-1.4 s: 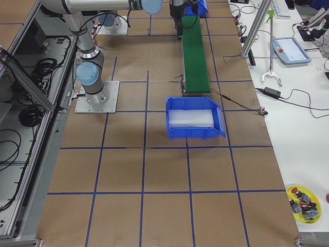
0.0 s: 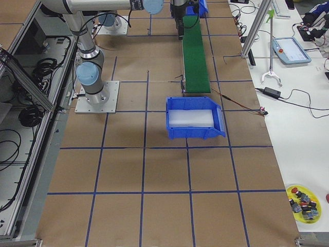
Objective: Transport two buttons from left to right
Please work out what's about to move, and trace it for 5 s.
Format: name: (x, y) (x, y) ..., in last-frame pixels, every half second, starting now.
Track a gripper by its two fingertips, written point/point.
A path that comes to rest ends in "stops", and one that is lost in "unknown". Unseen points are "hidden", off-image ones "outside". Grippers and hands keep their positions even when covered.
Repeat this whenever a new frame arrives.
robot's left gripper: outside outside outside outside outside (179, 3)/(180, 8) (178, 6)/(179, 11) (179, 7)/(179, 9) outside/(182, 1) outside (188, 1)/(189, 3)

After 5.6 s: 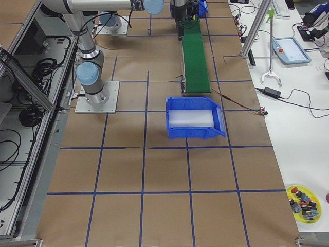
yellow-capped push button: hidden hidden hidden (190, 24) (190, 26) (191, 28) (191, 30) (191, 32) (191, 34) (192, 36) (192, 38)
robot's left gripper: (189, 19)/(190, 21) (189, 18)/(191, 22) (188, 7)/(192, 12) outside/(191, 0) outside outside outside (189, 3)/(189, 7) (189, 5)/(189, 10) (190, 6)/(190, 8) (190, 2)/(191, 4)

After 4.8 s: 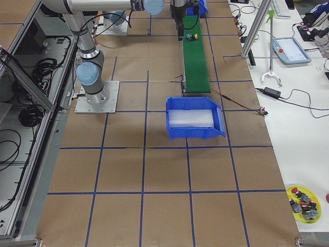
yellow-capped push button: (192, 37) (192, 39) (192, 41) (192, 43) (193, 46) (193, 48) (193, 50) (194, 52) (194, 55) (194, 57) (194, 60)
robot's left gripper: (190, 5)/(190, 7) outside outside outside outside/(193, 2) (191, 9)/(192, 11) (190, 17)/(191, 20) (189, 19)/(190, 21) (190, 13)/(193, 18) (188, 4)/(191, 10) outside
robot's right gripper: (178, 30)/(180, 40) (178, 30)/(180, 40) (178, 30)/(180, 40) (178, 30)/(180, 40) (178, 30)/(180, 41) (178, 30)/(180, 41) (178, 30)/(180, 41) (180, 33)/(182, 43) (181, 34)/(182, 44) (185, 38)/(187, 49) (196, 44)/(198, 55)

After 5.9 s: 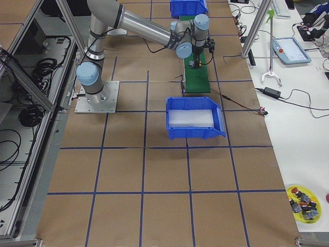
yellow-capped push button: (195, 64) (198, 64) (202, 65) (204, 67) (198, 83) (193, 99) (188, 111) (186, 115) (185, 117) stops
robot's right gripper: (195, 57)/(195, 68) (191, 62)/(191, 72) (193, 68)/(193, 73) (201, 65)/(201, 70) (197, 84)/(197, 90) (188, 105)/(189, 110) (183, 111)/(183, 117) (181, 115)/(182, 121) (181, 114)/(182, 123) (187, 109)/(188, 121) (193, 92)/(193, 105)

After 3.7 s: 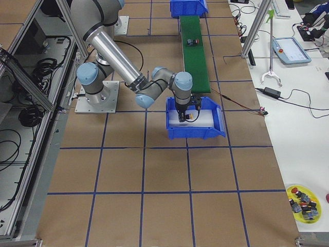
red-capped push button: (193, 42) hidden hidden (194, 49) (194, 51) (194, 53) (194, 55) (195, 57) (195, 59) (195, 61) (196, 64)
robot's right gripper: (181, 116)/(181, 122) (183, 112)/(183, 124) (191, 103)/(192, 116) (196, 78)/(196, 91) (197, 52)/(198, 63) (193, 40)/(194, 50) (191, 40)/(192, 49) (191, 43)/(192, 52) (195, 48)/(196, 57) (197, 53)/(198, 63) (196, 57)/(197, 66)

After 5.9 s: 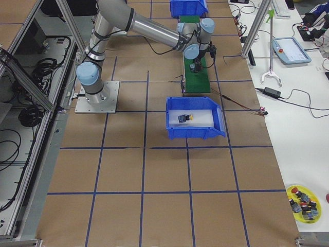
red-capped push button: (196, 67) (198, 72) (200, 77) (203, 83) (203, 97) (204, 110) (204, 118) stops
robot's right gripper: (194, 64)/(195, 73) (194, 70)/(195, 74) (198, 68)/(198, 73) (200, 85)/(201, 91) (199, 104)/(200, 110) (201, 113)/(202, 120) (201, 117)/(202, 123) (202, 116)/(203, 124) (204, 111)/(206, 124) (205, 100)/(207, 113) (198, 70)/(198, 83)

